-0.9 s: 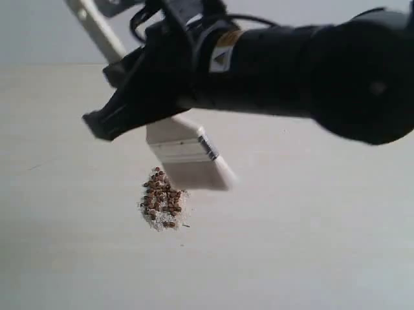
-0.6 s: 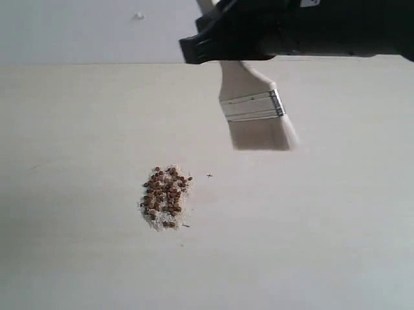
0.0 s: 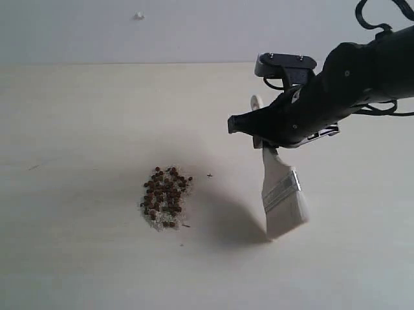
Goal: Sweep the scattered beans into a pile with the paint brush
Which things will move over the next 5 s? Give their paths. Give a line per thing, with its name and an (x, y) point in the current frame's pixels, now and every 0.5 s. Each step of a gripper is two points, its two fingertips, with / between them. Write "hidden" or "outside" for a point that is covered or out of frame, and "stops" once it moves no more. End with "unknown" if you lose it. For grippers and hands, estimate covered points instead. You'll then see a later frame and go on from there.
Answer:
wooden paint brush: (279, 181) (269, 183) (267, 186) (266, 200) (272, 197) (268, 199) stops
robot's right gripper: (255, 142)/(262, 143) (250, 144)/(257, 145) (243, 145)/(248, 147) (240, 160)/(246, 162) (241, 158)/(250, 160) (257, 117)/(284, 116) (346, 55)/(346, 55) outside (408, 126)/(408, 126) (408, 130)/(408, 130) outside

